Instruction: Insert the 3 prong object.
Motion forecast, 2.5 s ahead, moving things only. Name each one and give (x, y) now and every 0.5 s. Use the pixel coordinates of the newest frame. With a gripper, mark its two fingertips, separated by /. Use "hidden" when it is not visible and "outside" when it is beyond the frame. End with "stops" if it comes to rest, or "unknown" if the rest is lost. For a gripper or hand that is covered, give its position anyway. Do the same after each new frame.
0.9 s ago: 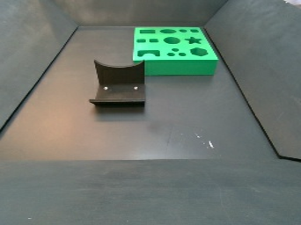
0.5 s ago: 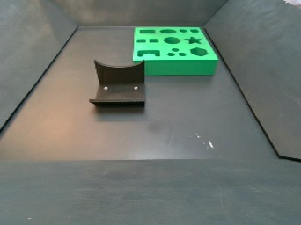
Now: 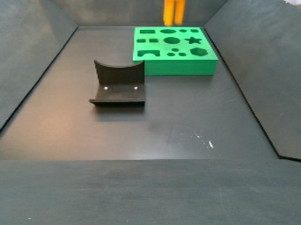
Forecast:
orange three-prong object: (174, 3) (179, 22) (181, 30) (180, 33) (179, 36) (178, 39)
robot gripper: outside (166, 23)/(192, 24) (168, 31)/(194, 32) (168, 33)/(193, 37) (167, 36)/(191, 43) (167, 37)/(190, 46)

